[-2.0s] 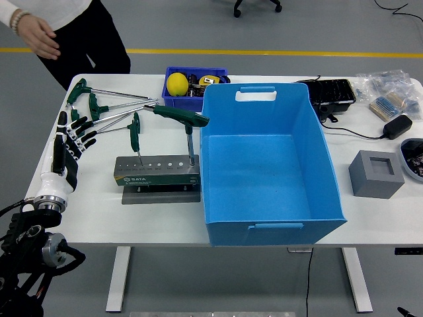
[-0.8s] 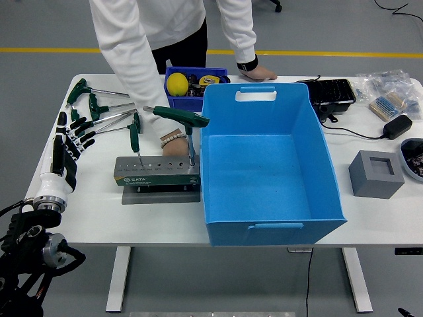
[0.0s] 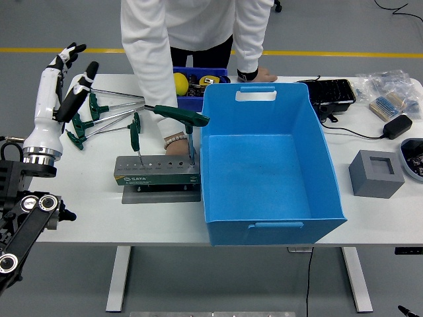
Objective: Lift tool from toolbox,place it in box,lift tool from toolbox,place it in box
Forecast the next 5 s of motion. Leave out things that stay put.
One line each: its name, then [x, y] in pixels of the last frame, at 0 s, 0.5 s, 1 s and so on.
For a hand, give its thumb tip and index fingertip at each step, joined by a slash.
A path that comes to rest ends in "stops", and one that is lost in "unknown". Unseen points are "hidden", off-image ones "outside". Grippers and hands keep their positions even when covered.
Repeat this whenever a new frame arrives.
left robot hand: [95, 63]/[85, 46] [213, 127]/[196, 73] [214, 151]/[213, 106] [207, 148]/[196, 109] [207, 142]/[190, 108] [207, 141]/[189, 108] [206, 140]/[187, 109] [208, 143]/[189, 111] [210, 146]/[192, 111] stops

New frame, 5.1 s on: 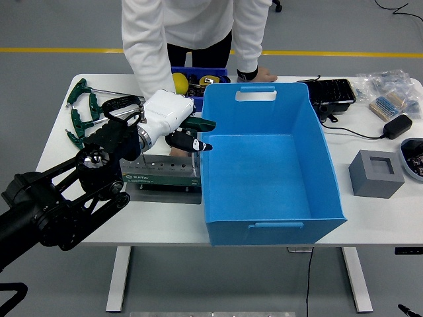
large green T-handle hex key: [190, 133] [190, 131] [188, 124] [191, 119] [196, 108] [204, 90] [250, 103] [283, 153] [268, 187] [238, 186] [246, 176]
small green T-handle hex key: [140, 145] [140, 145] [140, 145] [142, 147] [140, 147] [135, 147] stops
large light blue plastic bin: [268, 165] [268, 165] [268, 165] [268, 165] [273, 165] [282, 165] [283, 165] [274, 164] [265, 163] stops
left robot hand: [211, 147]/[195, 111] [211, 146]/[194, 110] [214, 133]/[191, 100] [216, 120]/[193, 94] [218, 106]/[198, 80] [223, 88]/[204, 58] [270, 103]/[253, 70] [304, 162]/[291, 127] [321, 192]/[313, 151] [318, 162]/[312, 118] [245, 109]/[232, 76]
human hand with bead bracelet on the left: [192, 166]/[186, 184] [192, 166]/[186, 184] [190, 156]/[181, 172] [170, 157]/[155, 167] [160, 159]/[143, 169] [155, 160]/[135, 170] stops
human hand with watch on the right: [255, 81]/[272, 81] [255, 81]/[272, 81] [255, 81]/[272, 81] [255, 81]/[272, 81] [255, 81]/[272, 81] [255, 81]/[272, 81] [231, 75]/[250, 77] [209, 82]/[222, 87] [202, 92]/[208, 100] stops

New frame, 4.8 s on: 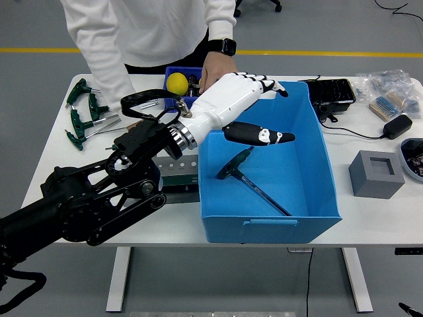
left robot hand: [294, 137]/[287, 95] [183, 84]/[165, 61] [123, 100]/[102, 84] [116, 120]/[95, 101] [162, 146]/[149, 111] [168, 167]/[162, 131] [165, 177]/[157, 150] [162, 177]/[148, 155] [159, 176]/[144, 156] [158, 178]/[142, 158] [157, 179]/[138, 160]
human hand with watch on the right: [201, 92]/[207, 100] [204, 93]/[212, 101] [221, 96]/[234, 110] [231, 99]/[246, 115] stops

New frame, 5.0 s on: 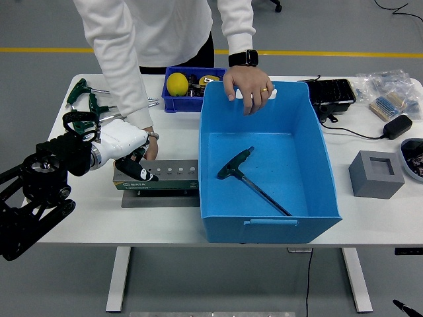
small green T-handle hex key: [137, 153] [137, 154] [143, 147] [151, 112] [183, 96] [234, 137] [266, 184] [269, 198] [264, 197] stops
left robot hand: [157, 179]/[138, 160] [157, 180]/[136, 160] [159, 170]/[141, 151] [164, 129]/[145, 114] [198, 112]/[175, 99] [253, 157]/[229, 140] [277, 193]/[268, 163] [253, 150]/[242, 106] [151, 89]/[147, 79] [85, 83]/[91, 98] [77, 92]/[86, 107]
human hand with bead bracelet on the left: [150, 162]/[134, 172] [149, 162]/[132, 172] [154, 162]/[135, 170] [153, 159]/[136, 166] [118, 124]/[104, 132] [79, 42]/[72, 50] outside outside outside outside outside
human hand with watch on the right: [231, 100]/[247, 115] [231, 100]/[247, 115] [232, 100]/[247, 114] [232, 99]/[246, 114] [232, 74]/[244, 88] [227, 31]/[233, 38] [185, 21]/[190, 26] [97, 25]/[104, 31] outside outside outside

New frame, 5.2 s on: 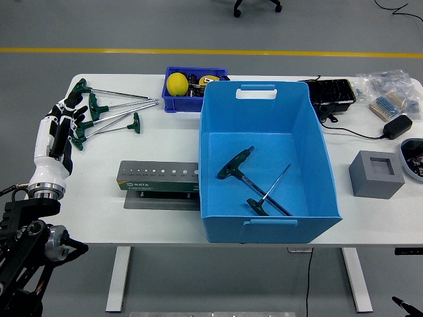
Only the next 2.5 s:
left robot hand: [77, 92]/[87, 108] [75, 94]/[90, 110] [78, 98]/[94, 113] [78, 96]/[95, 111] [72, 93]/[90, 109] [71, 93]/[90, 110]

